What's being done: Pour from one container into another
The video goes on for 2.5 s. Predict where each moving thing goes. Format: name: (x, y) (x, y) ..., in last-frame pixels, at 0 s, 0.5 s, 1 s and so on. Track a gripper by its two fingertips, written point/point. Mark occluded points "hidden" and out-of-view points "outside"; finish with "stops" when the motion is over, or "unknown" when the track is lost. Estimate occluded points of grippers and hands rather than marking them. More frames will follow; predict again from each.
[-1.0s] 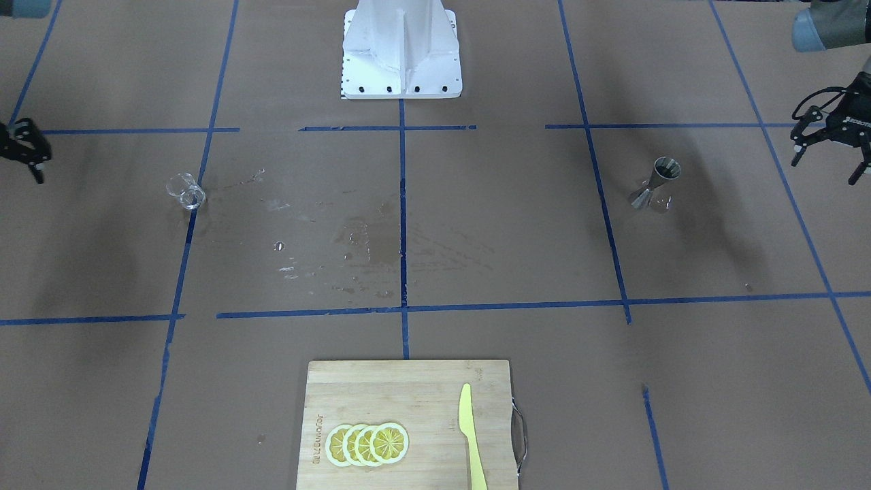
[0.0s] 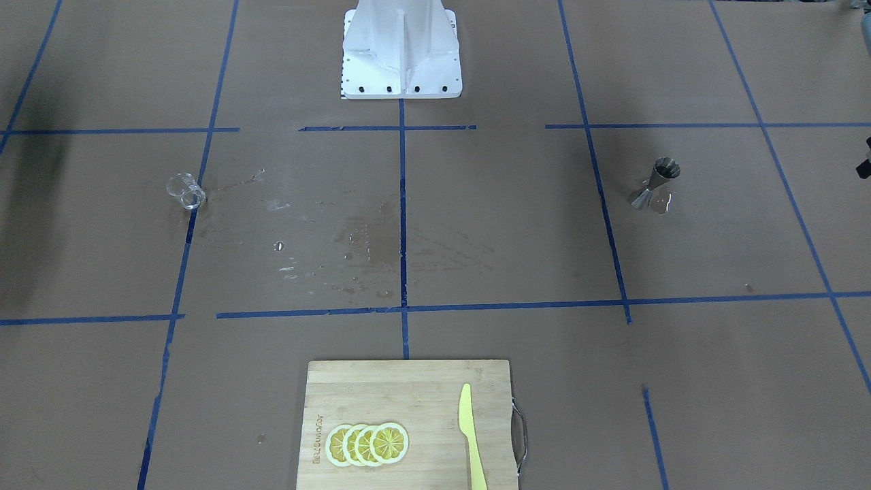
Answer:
robot's left gripper: outside/(864, 175) outside outside stops

